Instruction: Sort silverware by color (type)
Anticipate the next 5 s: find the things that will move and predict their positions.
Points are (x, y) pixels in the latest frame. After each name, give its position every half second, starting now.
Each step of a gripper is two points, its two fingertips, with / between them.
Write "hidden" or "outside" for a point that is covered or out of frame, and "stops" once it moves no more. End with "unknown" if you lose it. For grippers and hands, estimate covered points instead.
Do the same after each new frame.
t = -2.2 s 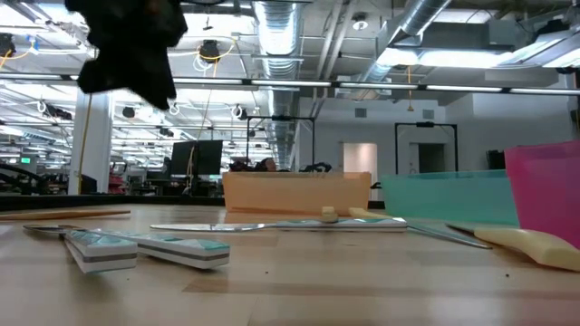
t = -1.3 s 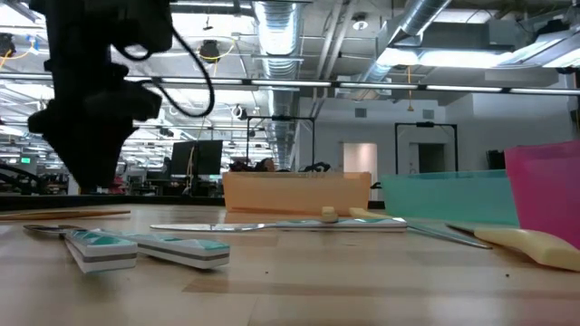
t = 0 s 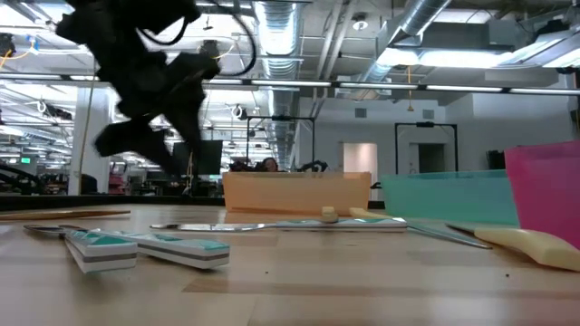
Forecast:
knife with teal and white handle: (278, 225) (278, 225) (278, 225) (278, 225) (278, 225) (278, 225) (278, 225) (278, 225) (278, 225) (285, 224) (314, 209)
robot's left gripper: (185, 175)/(206, 161) (242, 142)/(260, 123) (244, 142)/(258, 123) (216, 159)/(213, 145) (198, 170)/(192, 158) (184, 174)/(186, 161) (182, 173)/(186, 161) (184, 173)/(190, 161) (188, 171)/(195, 161) stops
robot's right gripper: outside outside/(479, 16) (439, 40)/(443, 57) (372, 21)/(376, 51) (336, 115)/(345, 134) (377, 176)/(366, 176) (360, 173)/(350, 174) (370, 200)/(359, 197) (388, 247)/(375, 237) (395, 251)/(391, 247) (389, 227)/(388, 226)

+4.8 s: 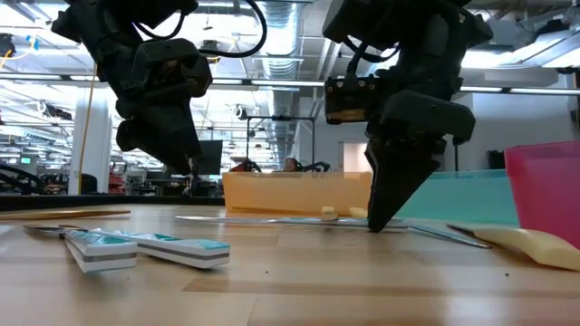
knife with teal and white handle: (293, 222) (346, 189) (314, 132) (311, 77) (438, 89) (493, 115) (505, 153) hidden hidden hidden hidden
cream-handled fork: (329, 215) (329, 197) (341, 176) (378, 221) stops
robot's left gripper: (187, 172)/(196, 160) (211, 153)/(219, 139) (227, 70)/(233, 50) (218, 38)/(222, 16) (218, 34)/(221, 10) (218, 38)/(223, 15) (214, 45)/(222, 25) (213, 47)/(222, 26) (212, 49)/(221, 29) (209, 56)/(216, 36) (207, 71)/(213, 49)
robot's right gripper: (394, 247)/(393, 246) (379, 187)/(380, 188) (370, 127)/(372, 130) (358, 71)/(361, 76) (466, 94)/(470, 95) (537, 112)/(540, 111) (552, 153)/(554, 153) (540, 177)/(543, 176) (538, 191)/(544, 188) (520, 183)/(536, 179) (420, 114)/(437, 127)

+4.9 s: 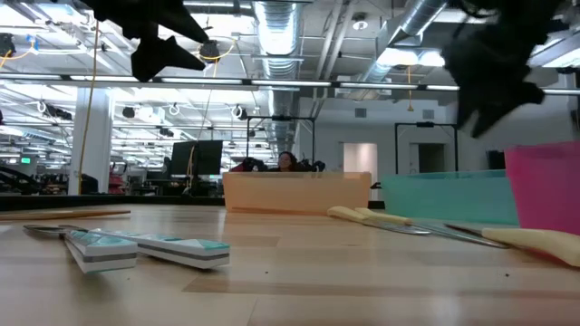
cream-handled fork: (378, 221) (378, 221) (378, 221) (378, 221) (376, 221) (365, 221) (338, 221) (328, 222) (324, 221) stops
cream-handled knife: (427, 227) (427, 227) (427, 227) (427, 227) (428, 227) (427, 224) (406, 209) (354, 169) (382, 81) (421, 2) hidden
cream-handled knife: (527, 242) (527, 242) (527, 242) (527, 242) (527, 241) (525, 239) (430, 238) (411, 262) (415, 269) stops
robot's left gripper: (205, 67)/(209, 45) (210, 76)/(217, 55) stops
robot's right gripper: (447, 125)/(465, 134) (389, 149)/(406, 161) (382, 182)/(400, 184) (384, 199)/(406, 200) (390, 227)/(414, 225) (409, 233)/(414, 232) (368, 206)/(371, 207) (323, 165)/(326, 166) (361, 98)/(363, 99) outside outside

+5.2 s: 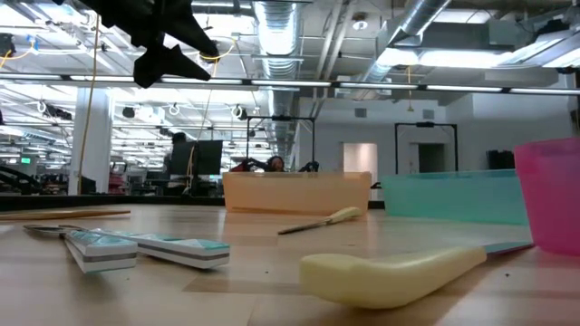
robot's left gripper: (210, 77)/(218, 58) (210, 89)/(221, 71) (213, 99)/(224, 81) (212, 98)/(223, 81) (212, 98)/(223, 80) (212, 98)/(223, 80) (218, 89)/(227, 67) (192, 93)/(201, 73) (133, 117)/(147, 105) (111, 150)/(117, 146) (68, 191)/(73, 195)
robot's right gripper: outside outside outside outside outside outside outside outside (556, 16)/(562, 32) (540, 11)/(546, 27) (538, 16)/(544, 30)

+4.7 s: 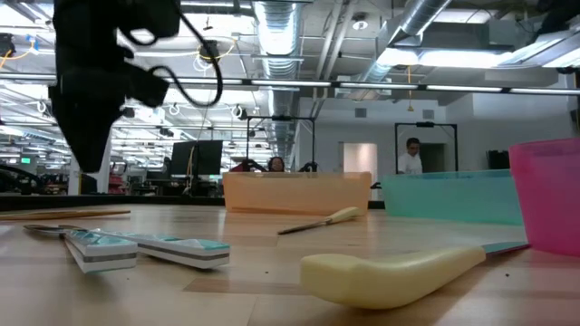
wooden chopsticks: (54, 216) (54, 216) (54, 216) (54, 216) (54, 216) (83, 189) (122, 124) (177, 56) (213, 34) (249, 12) (263, 5)
robot's left gripper: (88, 170)/(92, 173) (80, 189)/(86, 195) (78, 192)/(82, 198) (43, 224)/(49, 229) (48, 223)/(49, 224) (125, 191)/(125, 191) (165, 125)/(165, 125) (221, 6)/(221, 6) (226, 30)/(226, 30) outside (250, 39)/(250, 39)
robot's right gripper: (540, 12)/(546, 28) (533, 15)/(539, 30) (539, 17)/(542, 31) (534, 25)/(537, 38) (514, 20)/(519, 33) (506, 12)/(512, 27) (477, 3)/(485, 19) (412, 22)/(423, 35) outside (352, 0)/(360, 17) outside

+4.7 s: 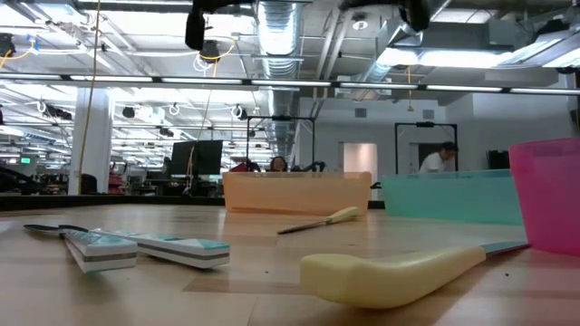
wooden chopsticks: (263, 4) (264, 6) (265, 8) (267, 9) (274, 8) (280, 8) (286, 12) (291, 25) (302, 60) (309, 95) (309, 128)
robot's left gripper: outside (254, 22)/(254, 22) outside outside outside outside outside (282, 9)/outside (276, 38)/(283, 10) (252, 6)/outside (223, 8)/outside
robot's right gripper: outside/(338, 7) outside outside/(312, 3) outside/(300, 1) outside/(285, 9) outside/(284, 16) (283, 13)/(284, 16) (290, 18)/(290, 18) (310, 61)/(310, 61) (300, 100)/(300, 100) (298, 142)/(298, 142)

